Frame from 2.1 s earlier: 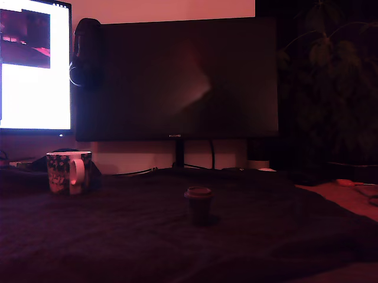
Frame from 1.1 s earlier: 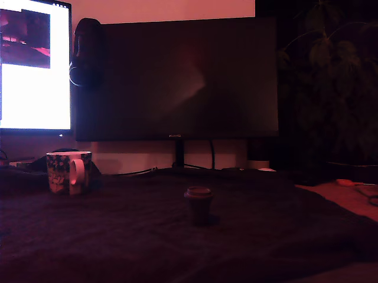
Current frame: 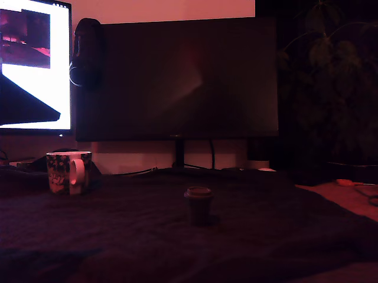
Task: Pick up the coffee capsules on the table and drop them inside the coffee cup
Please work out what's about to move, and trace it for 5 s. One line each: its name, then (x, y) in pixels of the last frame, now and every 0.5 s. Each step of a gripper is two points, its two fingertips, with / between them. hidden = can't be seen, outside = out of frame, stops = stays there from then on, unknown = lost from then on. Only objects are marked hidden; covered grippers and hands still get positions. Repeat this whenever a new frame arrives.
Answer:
gripper: (52, 110)/(52, 110) (53, 126)/(61, 120) (47, 126)/(69, 113) (78, 126)/(101, 114) (103, 147)/(128, 140) (116, 170)/(141, 167) (139, 182)/(166, 180) (154, 193)/(183, 194) (166, 203)/(195, 206) (181, 206)/(212, 208) (192, 214)/(222, 217)

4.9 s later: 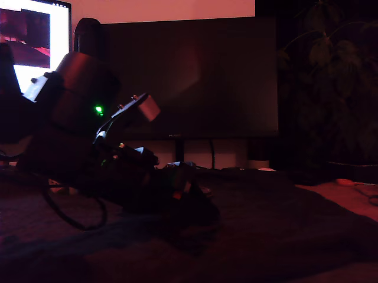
dark coffee capsule: (199, 206) (197, 206) (197, 206) (183, 179) (161, 154) (108, 138) (56, 122) (39, 101) (45, 77) (55, 115) (59, 133)
gripper: (191, 214)/(222, 217) (197, 217)/(216, 219) (204, 221)/(216, 221) (200, 204)/(211, 203) (167, 162)/(177, 161) (108, 127)/(117, 125) (45, 125)/(55, 124) (36, 121)/(47, 120) (48, 87)/(58, 86) (63, 116)/(72, 115) (65, 147)/(74, 145)

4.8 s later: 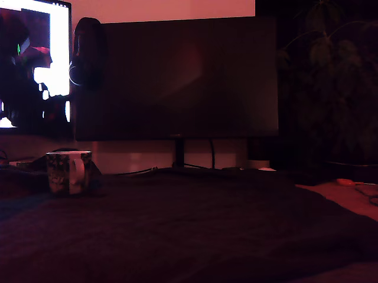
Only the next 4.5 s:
dark coffee capsule: (57, 127) (61, 143) hidden hidden hidden hidden hidden hidden hidden hidden
gripper: (66, 136)/(75, 135) (60, 148)/(71, 146) (61, 148)/(70, 146) (63, 119)/(64, 119) (56, 78)/(56, 78) (43, 77)/(43, 77) (21, 95)/(21, 95) outside outside outside

